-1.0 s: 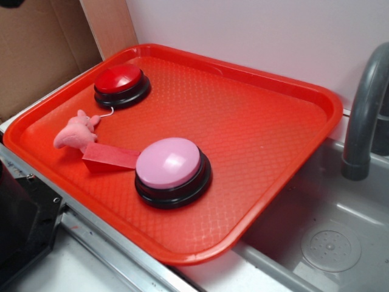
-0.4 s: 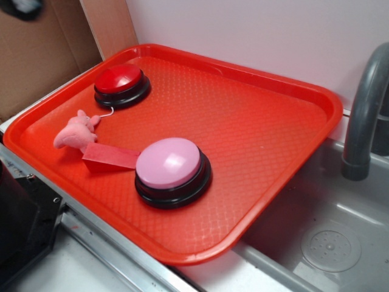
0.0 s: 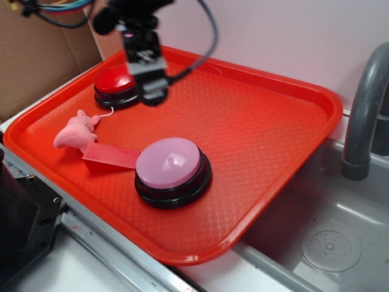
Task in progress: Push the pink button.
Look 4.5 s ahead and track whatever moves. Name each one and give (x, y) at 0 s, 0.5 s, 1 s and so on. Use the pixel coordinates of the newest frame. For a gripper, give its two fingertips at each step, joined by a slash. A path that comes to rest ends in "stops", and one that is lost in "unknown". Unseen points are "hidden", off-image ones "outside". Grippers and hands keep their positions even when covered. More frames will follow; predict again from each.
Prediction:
robot's right gripper: (148, 64)/(158, 100) (183, 103)/(187, 145) (132, 158)/(137, 197) (174, 147)/(179, 184) (171, 154)/(176, 194) (164, 117)/(171, 157) (154, 86)/(161, 124) (130, 69)/(139, 103) (120, 62)/(130, 94) (107, 51)/(119, 81)

